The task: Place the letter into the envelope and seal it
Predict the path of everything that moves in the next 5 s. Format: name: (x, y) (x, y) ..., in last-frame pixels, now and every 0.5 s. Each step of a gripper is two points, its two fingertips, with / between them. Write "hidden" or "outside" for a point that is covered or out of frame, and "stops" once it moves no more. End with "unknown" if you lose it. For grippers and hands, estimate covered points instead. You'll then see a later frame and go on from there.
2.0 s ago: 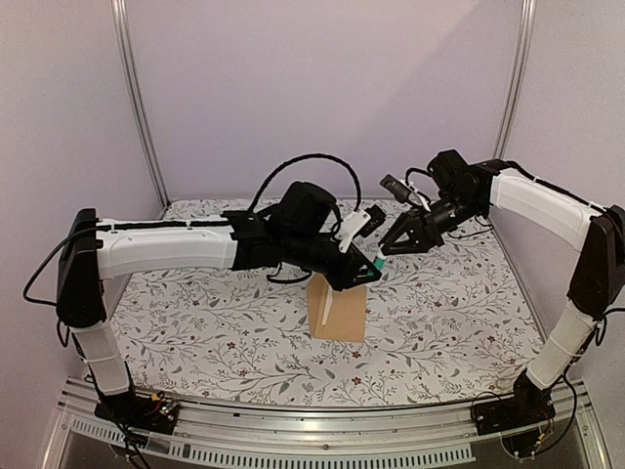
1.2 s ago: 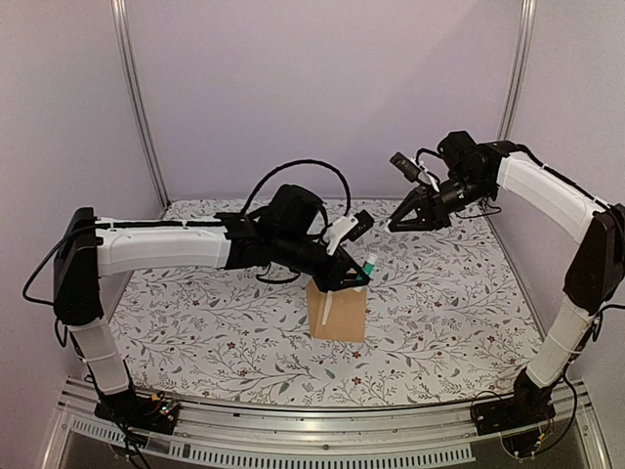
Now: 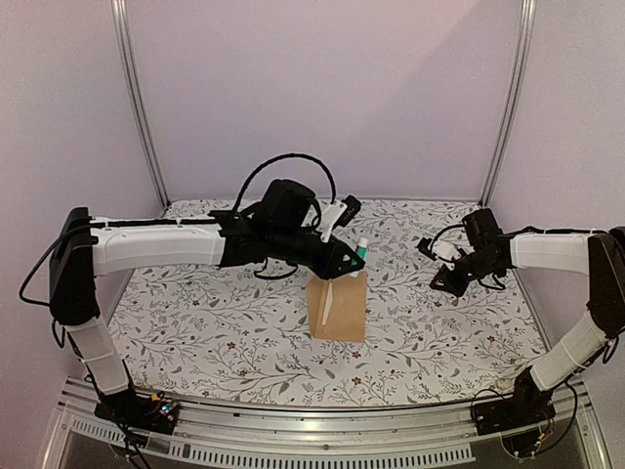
green and white glue stick: (358, 258) (355, 255) (355, 253) (358, 208) (366, 181) (372, 167) (372, 168) (371, 167) (365, 169) (358, 165) (357, 162)
robot's left gripper: (357, 262)/(361, 264) (355, 259)/(359, 261) (354, 258)/(358, 260) (358, 219)/(363, 219) (366, 171)/(370, 171) (373, 172)/(377, 172) (370, 170)/(381, 170) (370, 161)/(374, 161) (375, 170)/(377, 170) (358, 160)/(361, 159) (359, 159)/(362, 158)
robot's right gripper: (433, 284)/(436, 280) (432, 293)/(435, 290) (431, 296)/(437, 289) (424, 221)/(432, 213) (377, 204)/(383, 194) (369, 194)/(373, 187) (369, 190)/(371, 187) (369, 189)/(371, 186) (379, 199)/(375, 198) (386, 194)/(395, 183) (362, 193)/(372, 182)

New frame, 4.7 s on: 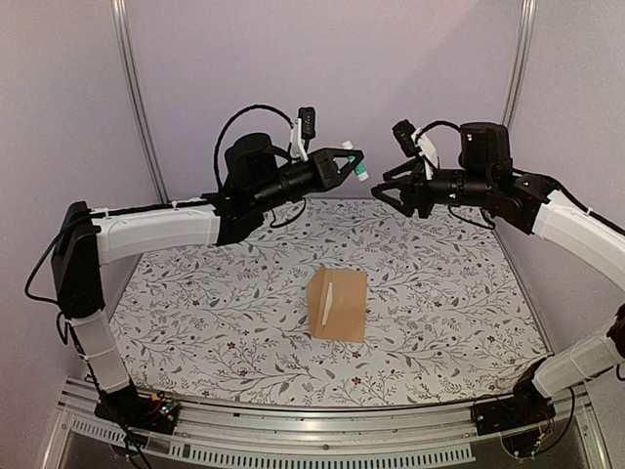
green and white glue stick: (355, 161) (358, 162) (361, 163) (366, 165) (365, 166) (363, 165) (364, 164) (367, 164) (373, 161) (364, 157) (348, 151)
robot's left gripper: (358, 157)/(361, 156) (361, 160)/(365, 159) (363, 159)/(366, 159) (371, 161)/(373, 162) (364, 160)/(367, 160) (366, 160)/(370, 159) (366, 159)/(370, 159) (368, 160)/(372, 159) (379, 156)/(381, 156) (362, 153)/(366, 152) (350, 146)/(354, 144)
robot's right gripper: (374, 191)/(384, 178) (359, 186)/(364, 180) (364, 184)/(365, 182) (376, 190)/(369, 191) (374, 186)/(383, 176) (368, 189)/(373, 184) (365, 189)/(371, 183) (369, 186)/(371, 184) (377, 187)/(374, 187) (385, 171)/(389, 169) (358, 175)/(369, 162)

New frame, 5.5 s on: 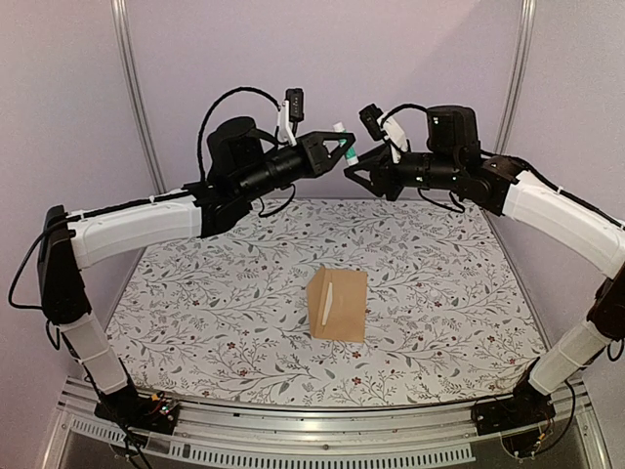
green and white glue stick: (346, 145) (346, 143) (348, 142) (354, 143) (355, 154) (351, 149) (355, 150) (367, 157) (350, 148) (349, 145) (348, 140)
robot's left gripper: (349, 140)/(353, 139) (349, 139)/(353, 138) (351, 138)/(355, 138) (362, 143)/(365, 144) (356, 149)/(359, 149) (355, 146)/(359, 145) (355, 142)/(359, 141) (371, 150)/(373, 151) (353, 146)/(357, 145) (351, 140)/(355, 139) (350, 136)/(354, 135)
robot's right gripper: (347, 172)/(355, 163) (344, 172)/(349, 166) (347, 170)/(350, 167) (368, 176)/(362, 177) (375, 155)/(379, 152) (353, 173)/(363, 163) (355, 168)/(358, 166) (376, 177)/(372, 178) (371, 168)/(380, 159) (352, 171)/(363, 158) (353, 167)/(353, 167)

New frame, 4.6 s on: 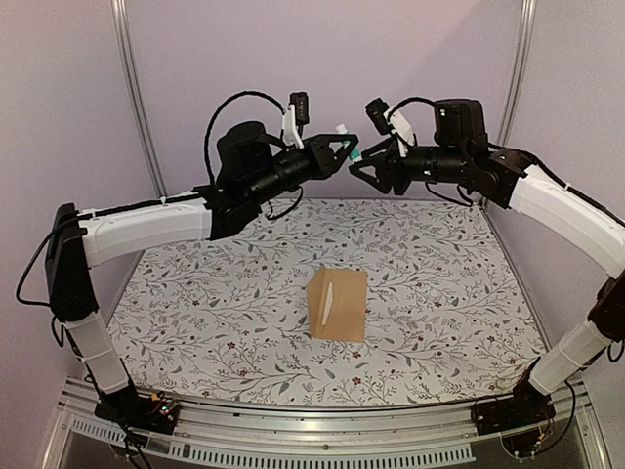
robot's right gripper: (351, 170)/(362, 157) (352, 167)/(352, 167) (358, 161)/(365, 153) (357, 160)/(365, 152) (355, 160)/(359, 156) (354, 169)/(359, 164) (356, 168)/(357, 166) (352, 171)/(357, 164) (355, 170)/(360, 164) stops

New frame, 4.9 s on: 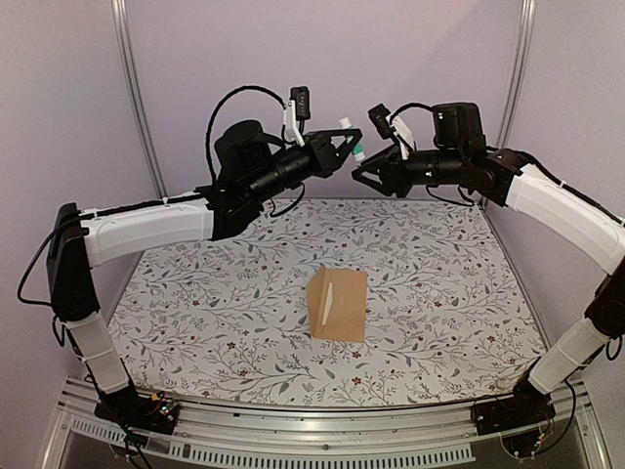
green and white glue stick: (353, 140) (354, 140) (356, 140) (359, 142) (362, 148) (352, 143) (349, 141) (357, 141) (356, 142) (344, 136) (339, 133)
robot's left gripper: (355, 134)/(359, 134) (356, 135)/(360, 135) (357, 136)/(361, 135) (366, 136)/(368, 137) (367, 143)/(368, 143) (348, 134)/(352, 133) (352, 138)/(356, 137) (356, 133)/(359, 133) (366, 142)/(368, 143) (341, 130)/(345, 129) (342, 128)/(345, 127)
robot's right gripper: (356, 174)/(364, 166) (353, 170)/(360, 163) (355, 164)/(358, 162) (365, 167)/(364, 167) (376, 164)/(375, 162) (358, 169)/(368, 157) (351, 165)/(356, 160) (357, 163)/(358, 160) (379, 171)/(371, 172) (362, 163)/(375, 151) (342, 160)/(353, 148)

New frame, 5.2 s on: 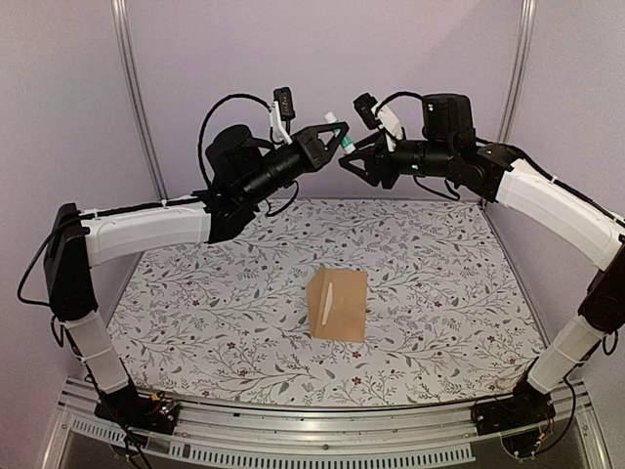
green and white glue stick: (340, 133) (344, 133) (346, 153) (351, 187) hidden hidden hidden hidden (346, 216) (349, 211) (350, 204)
robot's left gripper: (342, 128)/(345, 127) (346, 129)/(349, 128) (319, 145)/(338, 149) (324, 208)/(332, 234) (331, 217)/(331, 244) (335, 216)/(333, 238) (328, 221)/(328, 228) (329, 220)/(331, 228) (351, 221)/(355, 226) (357, 222)/(362, 226) (361, 214)/(366, 218)
robot's right gripper: (341, 162)/(351, 151) (342, 156)/(347, 151) (353, 172)/(356, 168) (354, 220)/(355, 215) (350, 242)/(351, 237) (349, 245)/(349, 240) (348, 243)/(349, 238) (369, 205)/(370, 190) (373, 194)/(372, 177) (365, 205)/(357, 184) (356, 201)/(351, 191)

